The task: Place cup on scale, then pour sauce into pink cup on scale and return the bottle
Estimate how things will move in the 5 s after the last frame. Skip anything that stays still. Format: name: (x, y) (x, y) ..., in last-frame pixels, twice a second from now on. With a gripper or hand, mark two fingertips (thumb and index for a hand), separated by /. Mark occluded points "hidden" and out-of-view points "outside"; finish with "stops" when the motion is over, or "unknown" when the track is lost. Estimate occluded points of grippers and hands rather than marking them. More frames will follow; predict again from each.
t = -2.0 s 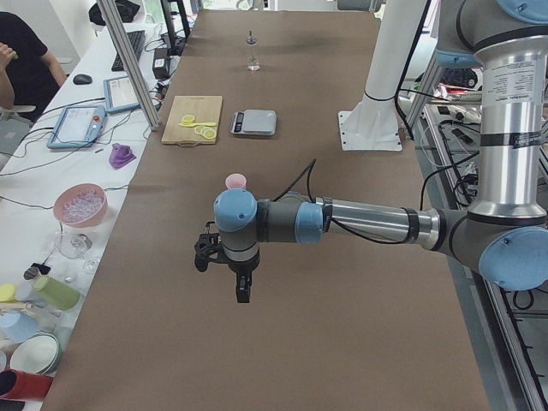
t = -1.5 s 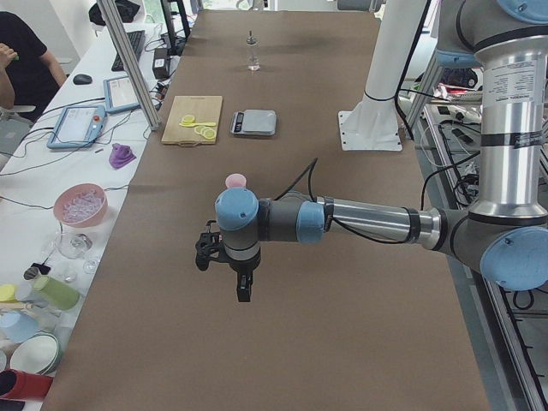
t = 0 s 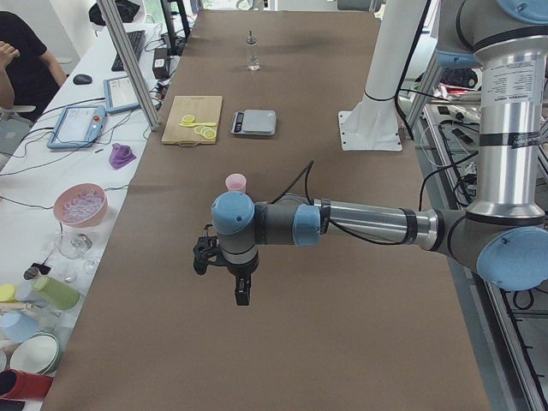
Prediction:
robot's left gripper: (246, 300)/(248, 268) (245, 300)/(248, 269) (243, 298)/(246, 267) (236, 291)/(240, 260) (225, 280)/(230, 250) (215, 254)/(220, 226) (223, 222)/(225, 198) (232, 206)/(232, 184) (225, 195)/(225, 176) (227, 196)/(226, 177) (232, 199)/(230, 180)

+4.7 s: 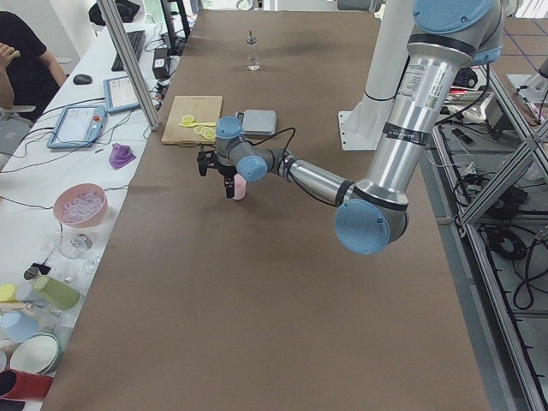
pink cup: (236, 187) (236, 187) (236, 187) (236, 187) (237, 185) (241, 174) (240, 152) (241, 136) (243, 120) (245, 110) (249, 110)
human hand: (19, 54)/(15, 50) (19, 54)/(15, 50) (19, 54)/(15, 50) (19, 55)/(15, 50) (19, 56)/(15, 52) (19, 58)/(16, 54) (7, 53)/(4, 50) (8, 53)/(5, 50) (10, 54)/(7, 50) stops
robot's left gripper: (230, 197)/(228, 178) (234, 198)/(232, 179) (238, 196)/(237, 178) (240, 196)/(240, 187) (241, 192)/(240, 187) (243, 181)/(243, 181) (242, 155)/(242, 155) (252, 125)/(251, 124) (253, 109)/(252, 108) (253, 112)/(253, 112) (258, 110)/(258, 110)

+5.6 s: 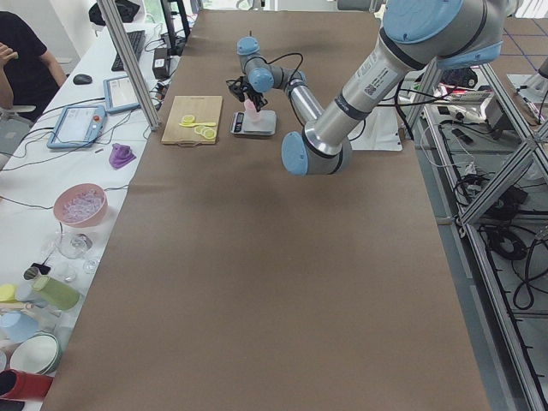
human hand: (16, 55)/(13, 51) (18, 55)/(15, 51) (20, 55)/(16, 51) (20, 54)/(16, 50) (20, 53)/(15, 49) (19, 52)/(15, 49) (11, 53)/(8, 50) (4, 53)/(2, 50) (4, 49)/(2, 45) (4, 51)/(2, 47) (5, 55)/(2, 51)
robot's left gripper: (259, 111)/(259, 111) (261, 114)/(255, 108) (265, 113)/(253, 101) (264, 115)/(252, 101) (255, 122)/(244, 106) (253, 124)/(243, 107) (253, 126)/(243, 110) (253, 128)/(243, 112) (253, 129)/(243, 113) (252, 132)/(242, 116) (251, 135)/(242, 119)
robot's right gripper: (265, 6)/(265, 1) (266, 6)/(266, 1) (265, 5)/(266, 0) (264, 9)/(264, 4) (271, 19)/(268, 14) (277, 29)/(275, 23) (274, 36)/(271, 30) (268, 41)/(264, 34) (267, 48)/(262, 40) (265, 50)/(259, 42) (260, 52)/(255, 43)

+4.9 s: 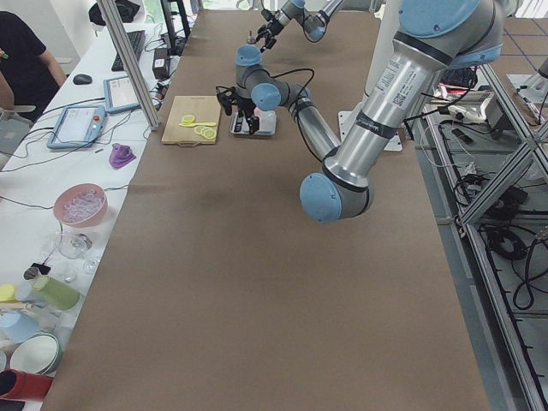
clear glass sauce bottle: (253, 54) (253, 54) (253, 54) (253, 54) (253, 54) (252, 54) (252, 50) (250, 47) (244, 42) (239, 37) (236, 36)
robot's left gripper: (251, 134)/(242, 118) (251, 136)/(241, 120) (250, 137)/(240, 121) (249, 137)/(239, 121) (249, 137)/(239, 122) (249, 137)/(239, 121) (249, 137)/(239, 121) (249, 137)/(239, 122) (245, 138)/(237, 122) (240, 142)/(233, 125) (235, 151)/(229, 134)
robot's right gripper: (261, 51)/(256, 42) (258, 53)/(253, 44) (256, 55)/(252, 46) (255, 57)/(250, 47) (255, 58)/(250, 49) (255, 58)/(250, 49) (254, 57)/(251, 51) (248, 53)/(244, 47) (234, 48)/(231, 40) (227, 44)/(225, 34) (237, 53)/(235, 41)

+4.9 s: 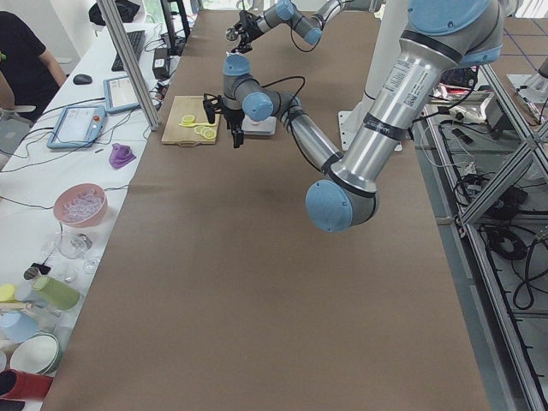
clear glass sauce bottle: (235, 33) (242, 44) (249, 54) (254, 62) (254, 67) (251, 74) (249, 78) (247, 79) stops
robot's left gripper: (236, 148)/(230, 131) (231, 162)/(226, 144) (230, 172)/(225, 154) (229, 176)/(224, 158) (230, 179)/(225, 161) (231, 183)/(226, 165) (230, 188)/(225, 170) (228, 191)/(223, 172) (225, 191)/(219, 172) stops
robot's right gripper: (234, 51)/(231, 39) (246, 60)/(243, 47) (250, 63)/(247, 49) (252, 68)/(249, 54) (252, 70)/(249, 57) (249, 78)/(247, 66) (247, 83)/(245, 71) (244, 83)/(242, 71) stops

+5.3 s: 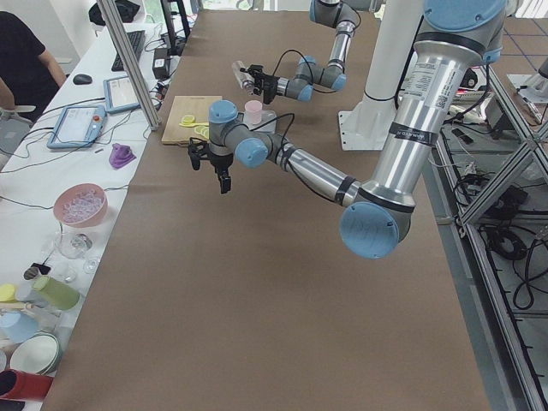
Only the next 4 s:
clear glass sauce bottle: (243, 77) (243, 76) (242, 75) (242, 73) (242, 72) (242, 73) (244, 73) (245, 67) (246, 60)
robot's right gripper: (241, 80)/(241, 68) (241, 79)/(241, 68) (240, 78)/(241, 66) (240, 77)/(241, 65) (240, 74)/(241, 63) (240, 76)/(241, 63) (241, 80)/(242, 67) (243, 83)/(243, 69) (244, 70)/(243, 56)

